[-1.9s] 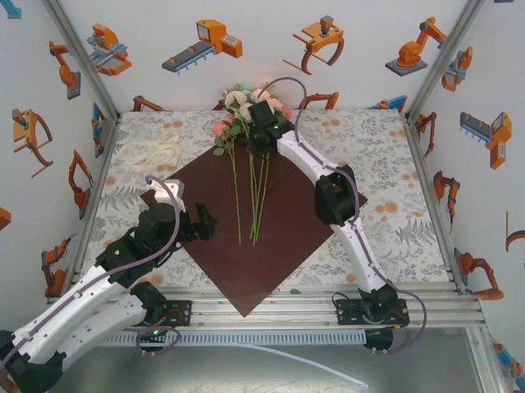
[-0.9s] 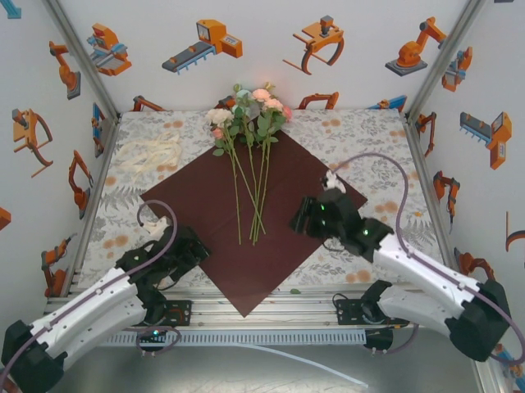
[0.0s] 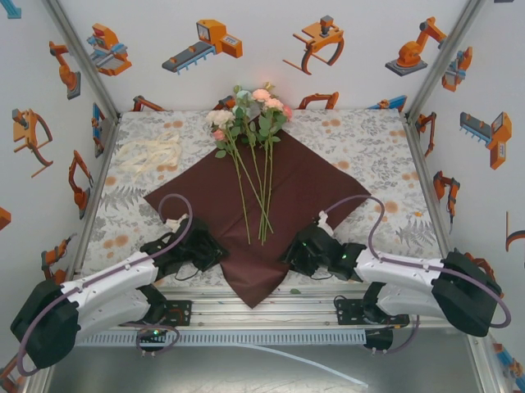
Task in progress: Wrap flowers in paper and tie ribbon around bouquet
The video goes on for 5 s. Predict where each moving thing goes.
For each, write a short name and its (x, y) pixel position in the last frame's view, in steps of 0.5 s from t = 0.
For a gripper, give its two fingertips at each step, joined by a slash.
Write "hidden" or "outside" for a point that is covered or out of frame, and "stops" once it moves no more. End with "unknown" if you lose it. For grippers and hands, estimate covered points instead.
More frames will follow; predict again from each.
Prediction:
brown and red wrapping paper: (256, 205) (258, 200) (260, 195) stops
robot's left gripper: (210, 248)/(218, 241) (209, 236)/(228, 228) (226, 227)/(247, 247) (224, 220)/(246, 237) (229, 219)/(248, 234) (237, 221)/(243, 224) (236, 219)/(240, 221) (230, 218)/(233, 219) (234, 217)/(234, 217) (239, 212)/(239, 212) (232, 208)/(232, 208)
robot's right gripper: (287, 248)/(296, 255) (293, 239)/(293, 239) (301, 226)/(301, 226) (301, 216)/(309, 225) (289, 215)/(310, 211) (298, 214)/(319, 208) (286, 219)/(299, 214) (298, 215)/(298, 215) (307, 211)/(307, 211) (308, 207)/(309, 207) (298, 213)/(311, 213)

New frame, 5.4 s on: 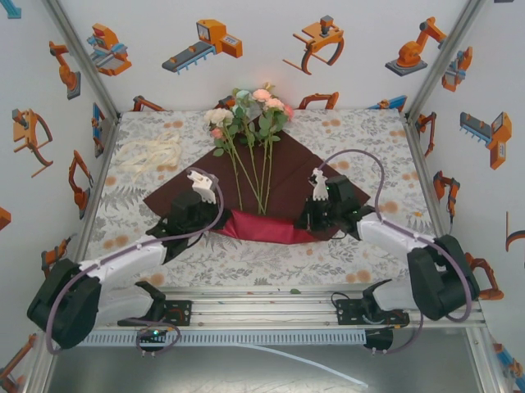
brown and red wrapping paper: (258, 193) (263, 201) (263, 208) stops
robot's left gripper: (228, 200)/(228, 200) (224, 218)/(224, 218) (230, 216)/(230, 216) (229, 215)/(229, 215) (229, 210)/(231, 211) (218, 212)/(235, 215) (219, 209)/(234, 212) (207, 238)/(217, 237) (176, 220)/(193, 214) (203, 230)/(212, 229) (198, 240)/(206, 239)
robot's right gripper: (297, 213)/(297, 213) (303, 219)/(303, 219) (307, 216)/(307, 216) (304, 212)/(313, 212) (287, 215)/(299, 212) (272, 232)/(283, 229) (281, 237)/(291, 235) (299, 243)/(310, 242) (292, 227)/(303, 225) (322, 235)/(325, 235) (321, 235)/(326, 235)

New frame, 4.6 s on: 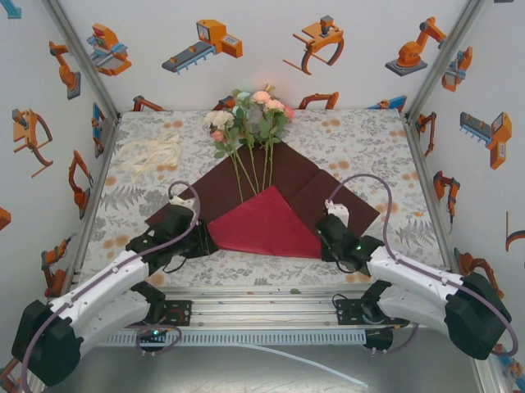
brown and red wrapping paper: (264, 210) (264, 209) (263, 209) (264, 209) (268, 207) (271, 206) (274, 205) (274, 205) (279, 205) (284, 205) (290, 205)
robot's left gripper: (203, 234)/(212, 233) (199, 238)/(207, 237) (155, 222)/(162, 217) (134, 222)/(143, 206) (163, 211)/(170, 200) (179, 215)/(186, 201) (187, 214)/(193, 207) (189, 203)/(189, 203) (204, 187)/(204, 187) (243, 170)/(243, 170) (248, 160)/(248, 160)
robot's right gripper: (324, 238)/(328, 238) (316, 226)/(321, 226) (266, 206)/(271, 206) (256, 204)/(261, 204) (258, 212)/(263, 211) (258, 214)/(264, 213) (256, 216)/(263, 215) (270, 201)/(278, 200) (265, 210)/(272, 209) (263, 210)/(270, 209) (258, 208)/(270, 206)

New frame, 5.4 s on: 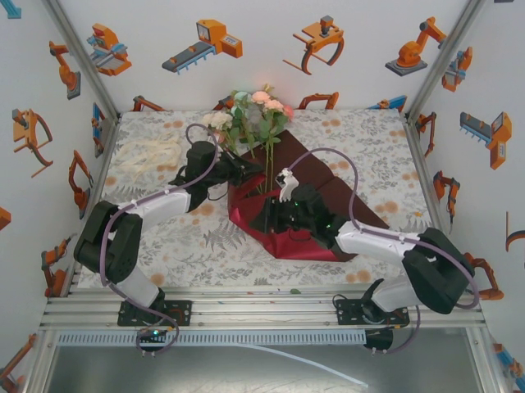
brown and red wrapping paper: (294, 205) (294, 205) (294, 205) (296, 205) (300, 203) (305, 199) (305, 199) (305, 199) (305, 200) stops
robot's left gripper: (253, 159)/(253, 159) (254, 163)/(254, 163) (256, 162)/(256, 162) (276, 167)/(276, 167) (284, 166)/(286, 163) (247, 155)/(257, 151) (251, 202)/(259, 200) (253, 201)/(261, 199) (246, 187)/(254, 184) (231, 159)/(237, 155) (245, 183)/(254, 181)
robot's right gripper: (253, 209)/(263, 208) (239, 230)/(248, 228) (269, 209)/(276, 208) (275, 214)/(289, 214) (269, 211)/(272, 212) (278, 216)/(280, 217) (276, 213)/(288, 217) (272, 214)/(281, 213) (269, 230)/(275, 229) (263, 233)/(269, 232) (266, 225)/(275, 224)

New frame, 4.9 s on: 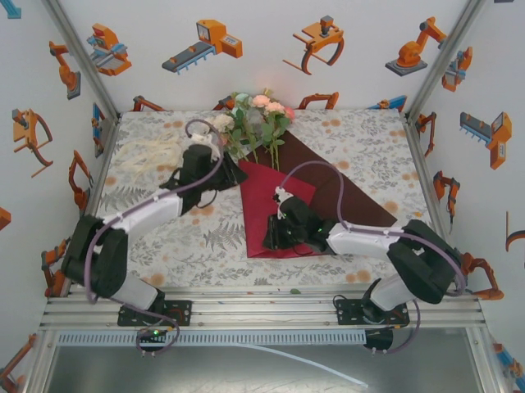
brown and red wrapping paper: (302, 202) (300, 202) (300, 202) (300, 202) (300, 202) (299, 202) (298, 201) (294, 200) (288, 197) (279, 190) (278, 188)
robot's left gripper: (233, 166)/(242, 164) (274, 215)/(282, 215) (279, 220)/(286, 220) (281, 221)/(287, 220) (282, 220)/(288, 220) (283, 218)/(289, 218) (284, 217)/(290, 216) stops
robot's right gripper: (264, 231)/(272, 230) (311, 199)/(330, 205) (341, 234)/(362, 248) (349, 225)/(371, 244) (383, 209)/(398, 232) (369, 197)/(381, 216) (350, 216)/(363, 235) (333, 225)/(344, 236) (335, 216)/(335, 217) (294, 208)/(297, 208) (287, 192)/(287, 192)

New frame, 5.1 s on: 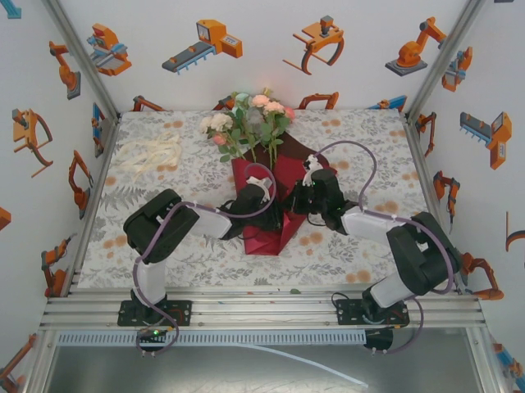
robot's left gripper: (286, 214)/(291, 213) (274, 198)/(281, 197) (235, 190)/(244, 188) (239, 200)/(246, 199) (242, 200)/(248, 198) (241, 200)/(249, 198) (216, 187)/(229, 181) (234, 182)/(241, 177) (238, 187)/(244, 183) stops
robot's right gripper: (286, 192)/(287, 192) (289, 190)/(289, 191) (287, 194)/(288, 194) (284, 191)/(285, 191) (259, 185)/(260, 185) (254, 201)/(257, 201) (249, 205)/(259, 203) (246, 208)/(255, 206) (253, 202)/(258, 200) (267, 224)/(270, 224) (280, 218)/(282, 219)

